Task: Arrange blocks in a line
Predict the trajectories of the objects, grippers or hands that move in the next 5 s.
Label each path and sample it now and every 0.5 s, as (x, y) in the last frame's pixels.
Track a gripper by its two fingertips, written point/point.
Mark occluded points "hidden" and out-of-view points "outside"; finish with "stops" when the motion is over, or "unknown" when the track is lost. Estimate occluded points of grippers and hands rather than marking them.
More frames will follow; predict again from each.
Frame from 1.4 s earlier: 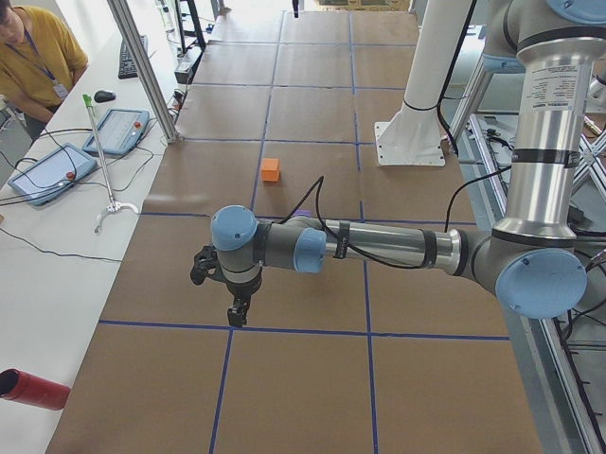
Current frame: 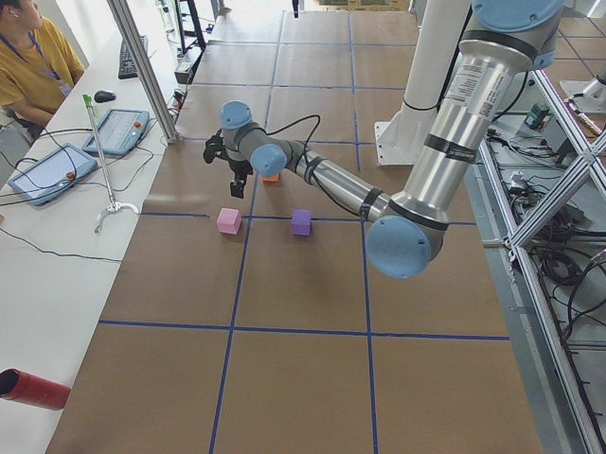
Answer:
orange block: (271, 169) (271, 169) (270, 169) (269, 169) (268, 169) (266, 177) (264, 197) (262, 218) stops
left gripper: (237, 198)/(239, 193) (249, 183)/(251, 178) (258, 174)/(260, 169) (262, 175)/(263, 168) (266, 176)/(266, 167) (267, 183)/(267, 174) (265, 204)/(265, 194) (262, 224)/(263, 215) (256, 229)/(258, 222) (239, 245)/(242, 238) (220, 272)/(224, 266)

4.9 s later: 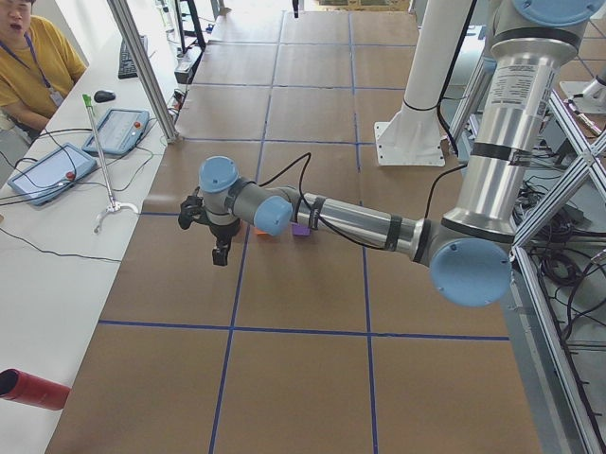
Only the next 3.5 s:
left gripper: (219, 266)/(223, 259) (228, 302)/(232, 296) (237, 336)/(241, 329) stops

